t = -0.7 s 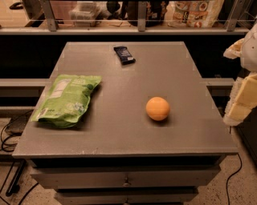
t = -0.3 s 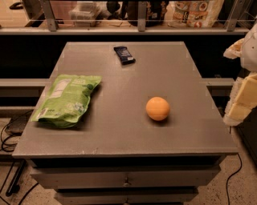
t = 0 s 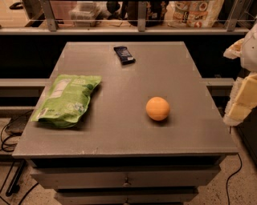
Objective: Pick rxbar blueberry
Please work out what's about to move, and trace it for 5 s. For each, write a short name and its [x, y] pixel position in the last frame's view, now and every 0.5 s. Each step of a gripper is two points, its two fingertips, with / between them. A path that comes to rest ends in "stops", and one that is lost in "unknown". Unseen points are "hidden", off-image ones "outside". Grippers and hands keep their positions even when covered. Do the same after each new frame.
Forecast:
robot gripper: [230, 122]/[225, 54] [206, 100]/[209, 43] [197, 93]/[202, 40] [192, 91]/[198, 40] [183, 85]/[190, 36] [167, 76]/[174, 33] [154, 71]/[164, 34] [142, 68]/[155, 35] [134, 66]/[149, 35] [127, 65]/[144, 36] [122, 66]/[139, 39]

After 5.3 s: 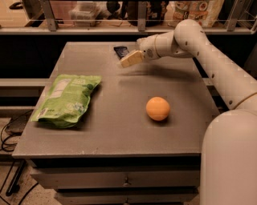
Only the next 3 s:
dark blue snack bar: [124, 55] [124, 55] [121, 56] [116, 55] [115, 55] [115, 45] [115, 26]
robot gripper: [119, 66]/[137, 41] [117, 66]/[132, 45] [116, 63]/[126, 51] [120, 60]/[122, 55] [121, 58]/[120, 55] [122, 44]/[121, 41] [124, 24]/[123, 20]

